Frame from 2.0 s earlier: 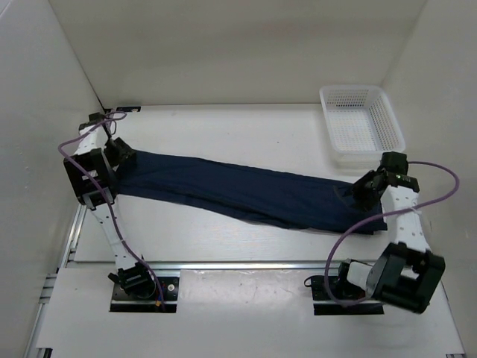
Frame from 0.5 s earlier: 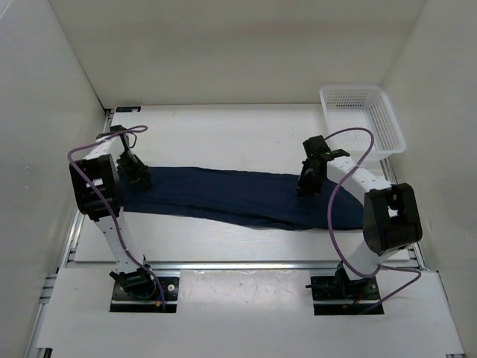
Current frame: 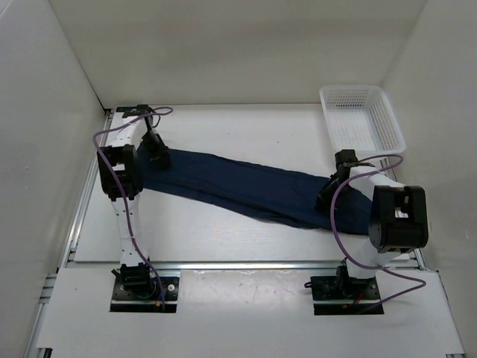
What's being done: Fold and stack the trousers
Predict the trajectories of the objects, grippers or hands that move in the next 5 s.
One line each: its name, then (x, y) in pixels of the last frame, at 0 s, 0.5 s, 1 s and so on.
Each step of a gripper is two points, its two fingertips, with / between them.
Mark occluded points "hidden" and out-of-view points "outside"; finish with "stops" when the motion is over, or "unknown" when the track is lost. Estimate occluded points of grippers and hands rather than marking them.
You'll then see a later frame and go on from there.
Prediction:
dark blue trousers: (258, 192) (258, 191) (258, 191) (258, 191) (258, 191) (255, 188) (233, 183) (237, 184) (246, 187) (250, 189) (251, 190)
robot's left gripper: (166, 167)/(169, 165) (137, 155)/(154, 143) (117, 174)/(134, 161) (123, 181)/(137, 169) (133, 175)/(136, 173) (117, 151)/(117, 150) (97, 130)/(98, 130) (131, 114)/(132, 114) (181, 133)/(182, 133) (212, 154)/(213, 154) (218, 174)/(236, 177)
robot's right gripper: (317, 207)/(317, 208) (323, 193)/(326, 196) (323, 193)/(327, 196) (323, 193)/(327, 196) (323, 193)/(327, 196) (323, 192)/(328, 195) (326, 192)/(330, 196) (330, 191)/(334, 194) (332, 188)/(337, 192) (335, 190)/(339, 193) (337, 190)/(342, 194)

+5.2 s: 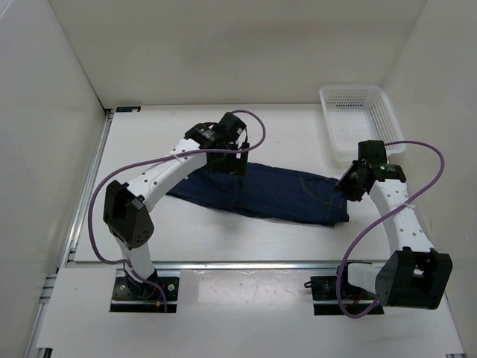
dark blue trousers: (252, 190) (252, 190) (252, 190) (252, 190) (235, 188) (203, 185) (202, 186) (215, 188) stops
robot's left gripper: (216, 173)/(240, 176) (230, 163)/(234, 164) (171, 169)/(187, 165) (162, 176)/(177, 172) (164, 174)/(164, 174) (121, 167)/(132, 161) (109, 184)/(126, 172) (107, 182)/(125, 168) (129, 191)/(144, 181) (120, 194)/(133, 185) (128, 196)/(136, 189)
robot's right gripper: (337, 191)/(341, 195) (337, 191)/(342, 195) (335, 198)/(340, 202) (333, 198)/(339, 202) (330, 198)/(337, 202) (310, 198)/(323, 205) (278, 197)/(290, 202) (302, 202)/(303, 203) (309, 187)/(328, 198) stops

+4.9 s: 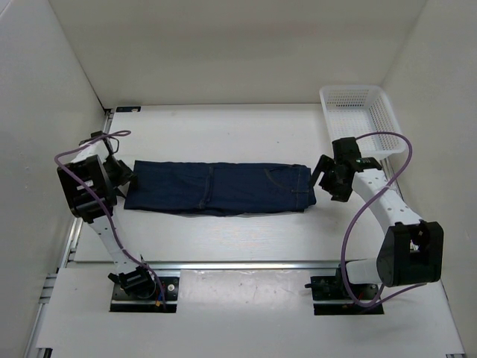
dark blue trousers: (219, 188) (210, 187) (210, 187) (225, 188) (236, 188) (217, 183) (207, 185) (218, 187) (232, 187) (240, 190) (241, 191)
robot's left gripper: (126, 197)/(137, 189) (130, 190)/(130, 190) (150, 142)/(150, 142) (226, 141)/(226, 141) (241, 151)/(242, 151) (172, 134)/(172, 134) (127, 148)/(128, 147) (166, 139)/(166, 139) (231, 147)/(231, 147) (257, 166)/(277, 161) (196, 188)/(212, 183)
robot's right gripper: (311, 187)/(331, 197) (312, 185)/(333, 196) (314, 186)/(334, 197) (316, 187)/(338, 198) (319, 189)/(341, 200) (319, 189)/(341, 200) (319, 189)/(341, 200) (319, 189)/(341, 200) (319, 190)/(341, 201) (326, 194)/(337, 199) (289, 197)/(302, 201)

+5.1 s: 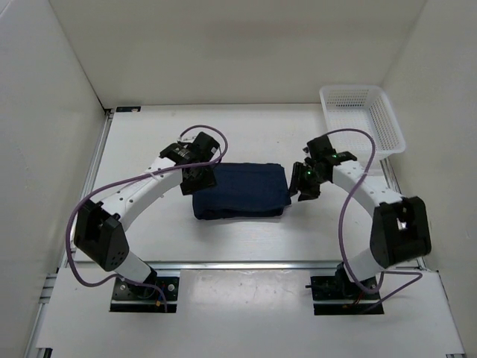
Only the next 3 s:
robot's left gripper: (194, 193)/(210, 188) (196, 190)/(211, 186) (200, 188)/(215, 185) (212, 214)/(214, 214) (207, 195)/(227, 192) (177, 168)/(204, 162) (127, 166)/(155, 151)
robot's right gripper: (287, 196)/(297, 199) (278, 196)/(278, 196) (279, 175)/(285, 176) (289, 179)/(289, 179) (281, 179)/(298, 182) (308, 167)/(336, 173) (328, 174)/(357, 182)

